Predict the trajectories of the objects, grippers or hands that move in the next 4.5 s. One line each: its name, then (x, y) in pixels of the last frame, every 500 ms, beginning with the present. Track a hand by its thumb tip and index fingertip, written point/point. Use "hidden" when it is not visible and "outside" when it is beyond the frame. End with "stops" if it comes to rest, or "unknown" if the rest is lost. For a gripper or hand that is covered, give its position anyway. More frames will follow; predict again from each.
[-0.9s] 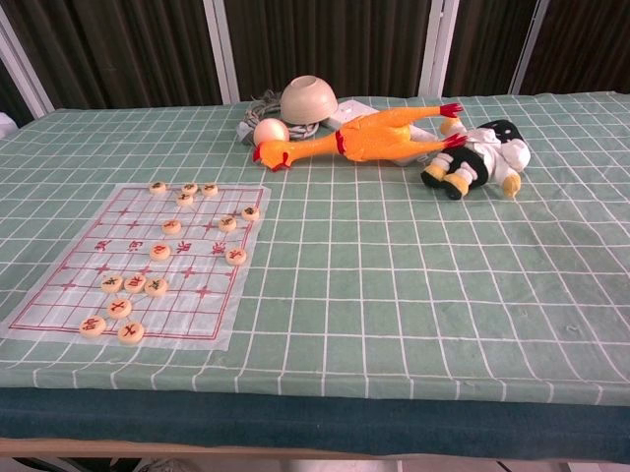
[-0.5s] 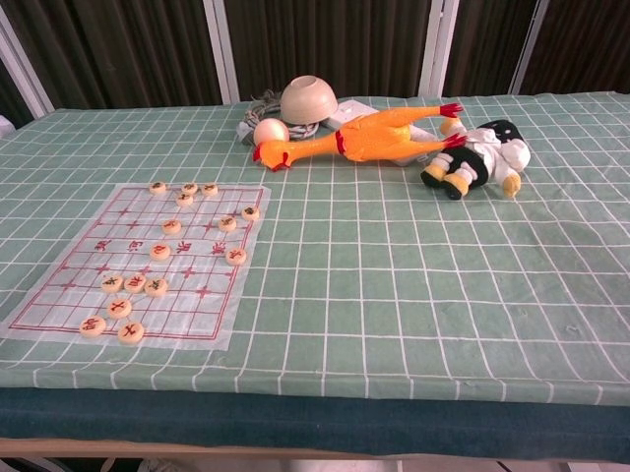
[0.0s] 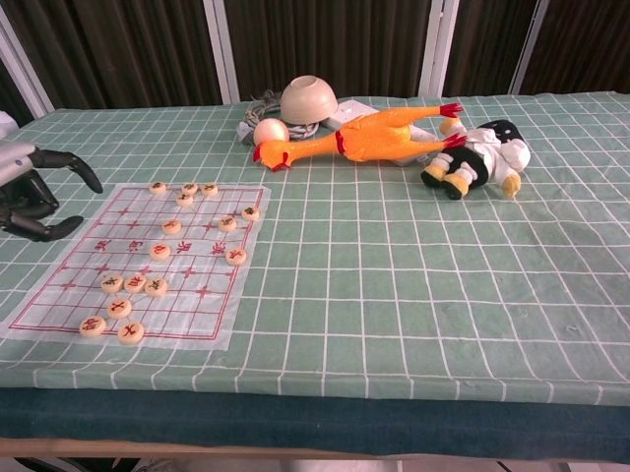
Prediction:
round wooden xiangqi piece: (171, 227) (171, 227) (171, 227) (171, 227) (173, 227) (166, 214) (135, 200) (137, 206) stops
robot hand: (82, 218)/(100, 192) (144, 218)/(155, 195) (159, 232)/(169, 207) (163, 238)/(170, 217) (170, 235)/(173, 218) (163, 222)/(166, 204) (133, 209)/(134, 191) (135, 214)/(137, 198) (137, 218)/(143, 201) (143, 195)/(154, 161)

